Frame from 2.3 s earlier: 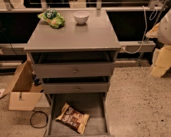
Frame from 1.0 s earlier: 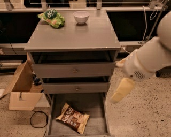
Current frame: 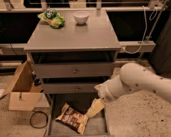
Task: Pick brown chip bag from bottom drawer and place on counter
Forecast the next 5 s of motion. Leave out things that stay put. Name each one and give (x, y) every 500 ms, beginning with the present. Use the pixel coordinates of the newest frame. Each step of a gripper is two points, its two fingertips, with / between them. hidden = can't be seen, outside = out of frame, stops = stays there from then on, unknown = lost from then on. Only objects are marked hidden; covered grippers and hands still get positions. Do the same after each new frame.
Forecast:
robot gripper: (95, 87)/(87, 116) (90, 92)/(84, 117) (88, 95)/(82, 118) (87, 97)/(81, 119) (86, 99)/(79, 120) (84, 102)/(78, 121) (81, 104)/(77, 123) (80, 107)/(75, 124) (79, 109)/(74, 123) (78, 112)/(74, 121) (76, 114)/(74, 118)

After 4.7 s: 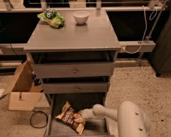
brown chip bag: (72, 118) (74, 115) (82, 111) (84, 109) (90, 101) (100, 89) (107, 77) (107, 73) (108, 68) (111, 52) (113, 36)
robot gripper: (77, 113)/(75, 120) (79, 112)/(78, 117) (89, 108)/(87, 114) (91, 107)/(89, 113) (98, 99)/(97, 105) (107, 88)/(107, 94) (115, 76)/(114, 82) (116, 72)/(115, 79) (117, 67)/(117, 74) (118, 50)/(118, 56) (119, 33)/(119, 38)

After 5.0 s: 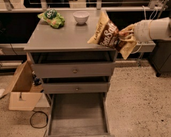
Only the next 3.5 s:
brown chip bag: (113, 36) (108, 29) (103, 21) (99, 17) (96, 20) (93, 21) (91, 24) (94, 31)
robot gripper: (119, 33)/(119, 38) (115, 25)/(114, 31) (110, 17)/(110, 24) (106, 13)/(106, 19) (102, 15)/(102, 21) (98, 15)/(99, 21) (96, 15)/(97, 22) (97, 8)/(99, 30)

